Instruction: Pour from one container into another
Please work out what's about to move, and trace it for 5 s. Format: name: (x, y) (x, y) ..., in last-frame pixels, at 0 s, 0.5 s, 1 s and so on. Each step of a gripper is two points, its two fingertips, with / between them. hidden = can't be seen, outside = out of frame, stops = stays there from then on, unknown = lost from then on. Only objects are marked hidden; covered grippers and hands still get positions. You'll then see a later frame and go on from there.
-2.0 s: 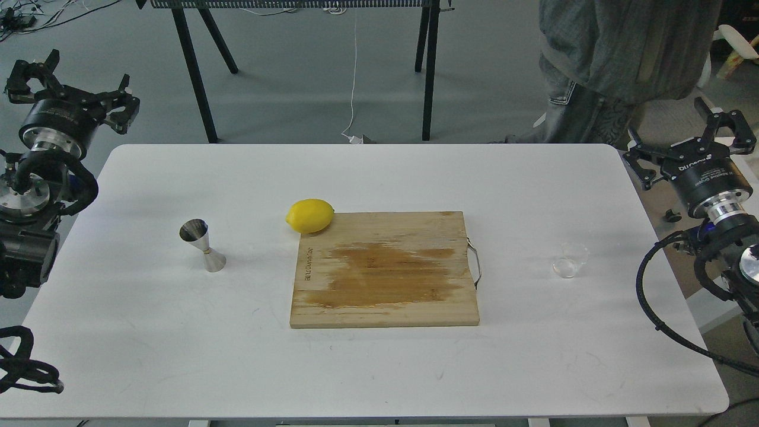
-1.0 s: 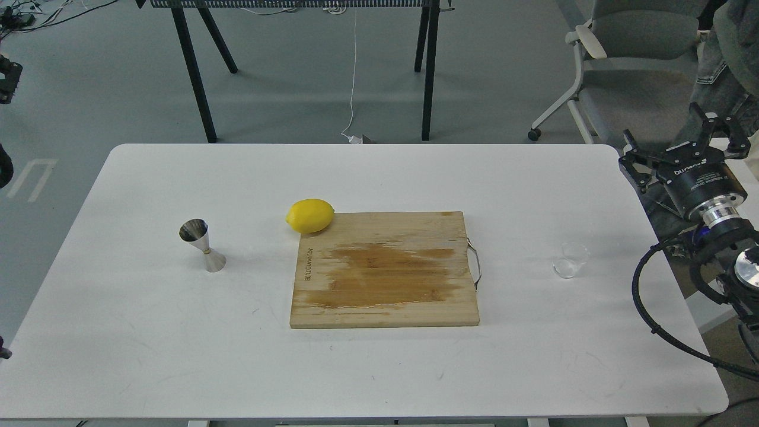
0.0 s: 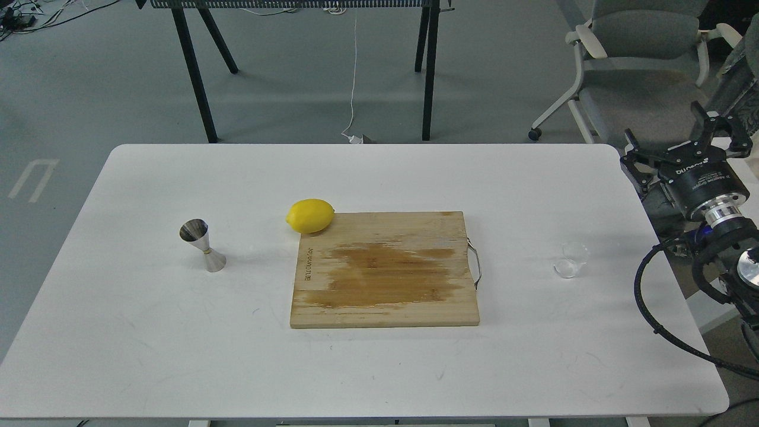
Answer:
robot's left gripper: outside (126, 29)/(87, 51) (213, 50)/(173, 55) (135, 52)/(84, 48) (120, 129)/(74, 129) (140, 221)/(98, 220) (166, 274)/(128, 274) (201, 266)/(167, 267) (208, 261)/(173, 263) (224, 253)/(190, 254) (224, 242)/(188, 244)
robot's right gripper: (695, 103)/(633, 128) (695, 111)/(633, 135) (696, 116)/(635, 139) (695, 122)/(634, 144) (696, 129)/(636, 151) (698, 134)/(638, 156) (698, 137)/(639, 159) (699, 137)/(639, 159) (702, 136)/(642, 158) (705, 140)/(645, 161) (707, 140)/(647, 162)

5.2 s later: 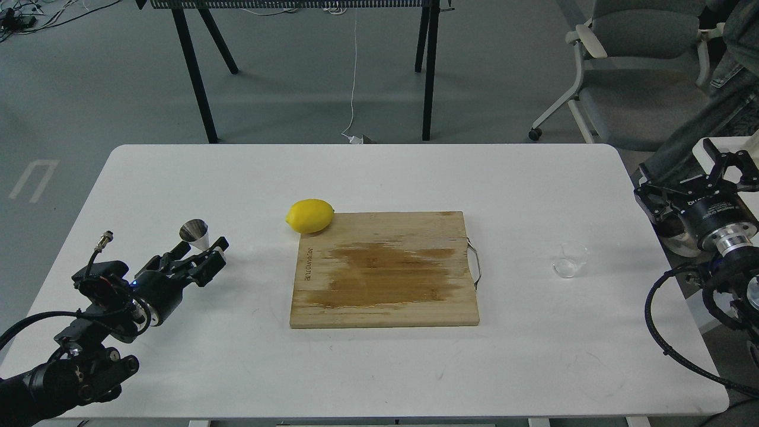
steel jigger: (203, 246) (203, 246) (203, 246) (202, 237) (206, 180) (210, 123) (319, 162) (378, 219) (372, 235) (372, 250) (376, 255)
robot's left gripper: (224, 242)/(189, 244) (233, 240)/(198, 242) (230, 238)/(202, 239) (219, 238)/(207, 238) (213, 232)/(209, 232) (236, 117)/(231, 116) (388, 150)/(383, 148) (399, 223)/(394, 221) (395, 231)/(381, 225) (396, 246)/(371, 236) (400, 253)/(369, 240)
robot's right gripper: (707, 140)/(647, 162) (709, 143)/(649, 164) (709, 145)/(649, 166) (708, 147)/(648, 168) (704, 150)/(645, 170) (710, 148)/(650, 168) (717, 157)/(657, 177) (723, 161)/(663, 180) (720, 164)/(660, 184) (718, 166)/(659, 186) (718, 170)/(659, 189)

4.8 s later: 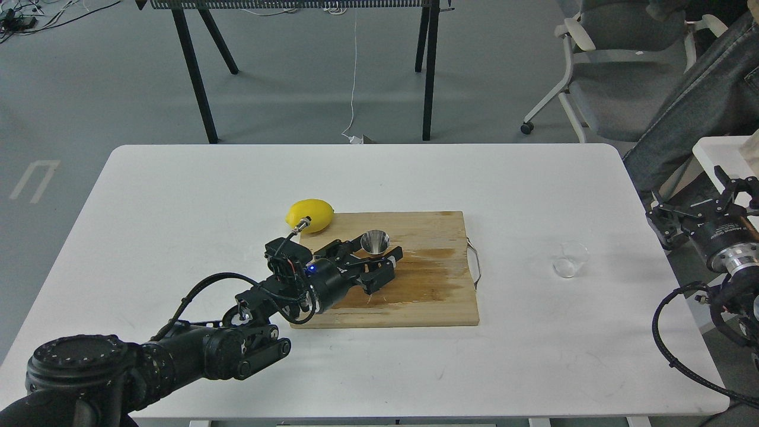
robot's left gripper: (400, 252)/(369, 239) (400, 266)/(369, 253) (405, 269)/(375, 256) (402, 268)/(371, 255) (386, 266)/(356, 253) (377, 269)/(347, 257) (317, 252)/(289, 244) (191, 88)/(201, 127) outside outside (11, 3)/(72, 48)
robot's right gripper: (718, 168)/(659, 187) (718, 172)/(659, 192) (717, 175)/(659, 194) (718, 175)/(659, 194) (718, 175)/(659, 194) (718, 177)/(659, 196) (718, 178)/(660, 196) (699, 163)/(641, 183) (668, 127)/(610, 152) (652, 106)/(594, 134) (662, 189)/(609, 213)

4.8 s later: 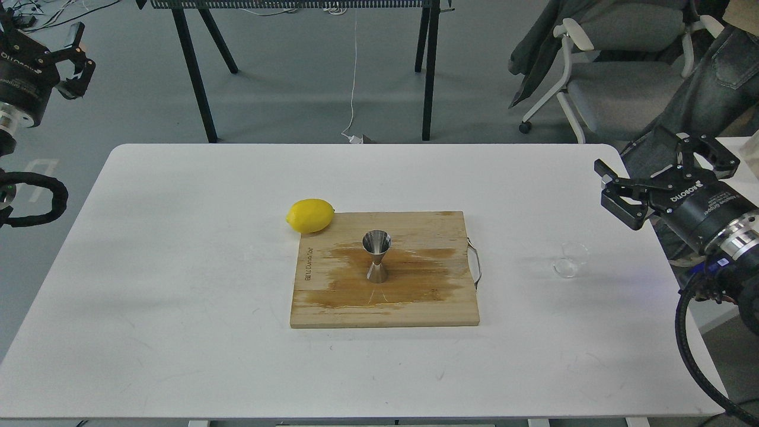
small clear glass cup: (570, 260) (570, 260) (570, 260) (570, 260) (570, 260) (570, 260) (570, 260) (570, 260) (570, 259) (566, 256) (551, 240)
robot's left gripper: outside/(73, 23) (38, 35)/(87, 79) (48, 52)/(95, 95) (50, 60)/(96, 102) (50, 63)/(96, 105) (51, 68)/(96, 110) (54, 71)/(99, 112) (55, 73)/(100, 114) (51, 78)/(96, 119) (52, 83)/(96, 124) (57, 86)/(101, 126)
robot's right gripper: (657, 125)/(601, 156) (695, 270)/(640, 287) (680, 271)/(628, 279) (635, 275)/(587, 283) (623, 274)/(577, 282) (609, 269)/(564, 277) (603, 258)/(560, 266) (587, 255)/(553, 261) (579, 256)/(556, 260) (575, 256)/(558, 260) (561, 240)/(545, 245)

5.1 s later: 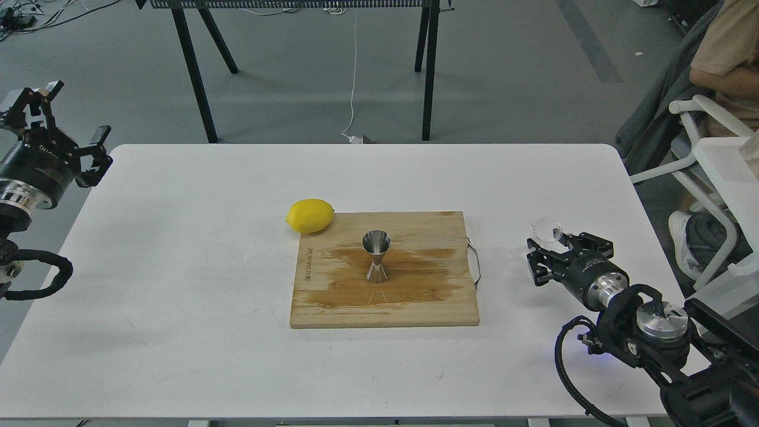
small clear glass cup: (548, 236) (489, 179) (417, 186) (399, 196) (395, 206) (382, 211) (382, 204) (379, 205) (377, 211) (378, 205) (376, 204)
robot's left gripper: (57, 86)/(101, 126) (58, 87)/(102, 127) (59, 90)/(102, 130) (64, 95)/(107, 135) (66, 106)/(108, 146) (63, 107)/(105, 146) (58, 110)/(100, 149) stops
robot's right gripper: (549, 228)/(533, 235) (476, 161)/(461, 176) (416, 167)/(408, 186) (396, 178)/(393, 196) (395, 191)/(394, 208) (378, 195)/(381, 212) (380, 184)/(383, 200) (375, 189)/(380, 204) stops

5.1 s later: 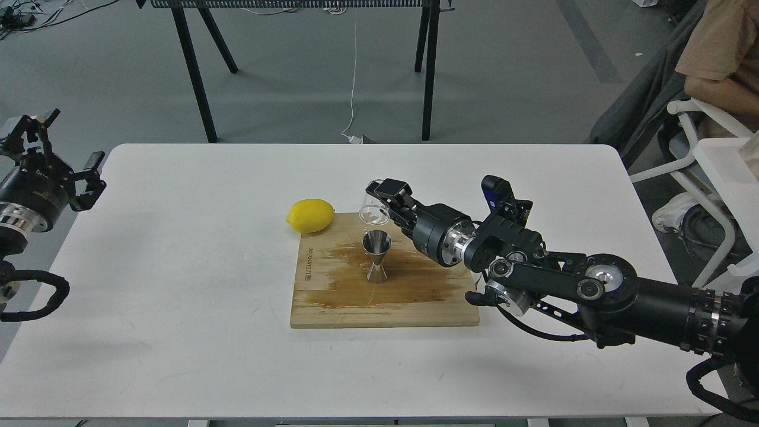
small clear glass cup: (376, 204) (375, 215) (370, 217) (369, 212) (370, 210) (389, 185) (479, 124) (594, 175) (588, 230) (573, 248) (570, 253)
robot's left gripper: (53, 114)/(95, 152) (53, 114)/(95, 153) (54, 114)/(95, 153) (53, 114)/(94, 153) (52, 114)/(94, 153) (52, 114)/(94, 153) (54, 115)/(96, 153) (63, 124)/(103, 162) stops
robot's right gripper: (370, 190)/(379, 203) (368, 201)/(377, 214) (362, 205)/(372, 217) (360, 204)/(372, 213) (361, 201)/(373, 210) (384, 172)/(393, 185) (486, 104)/(475, 123) (603, 169)/(581, 172) (595, 230)/(577, 228) (580, 247)/(561, 246) (577, 253)/(553, 252)

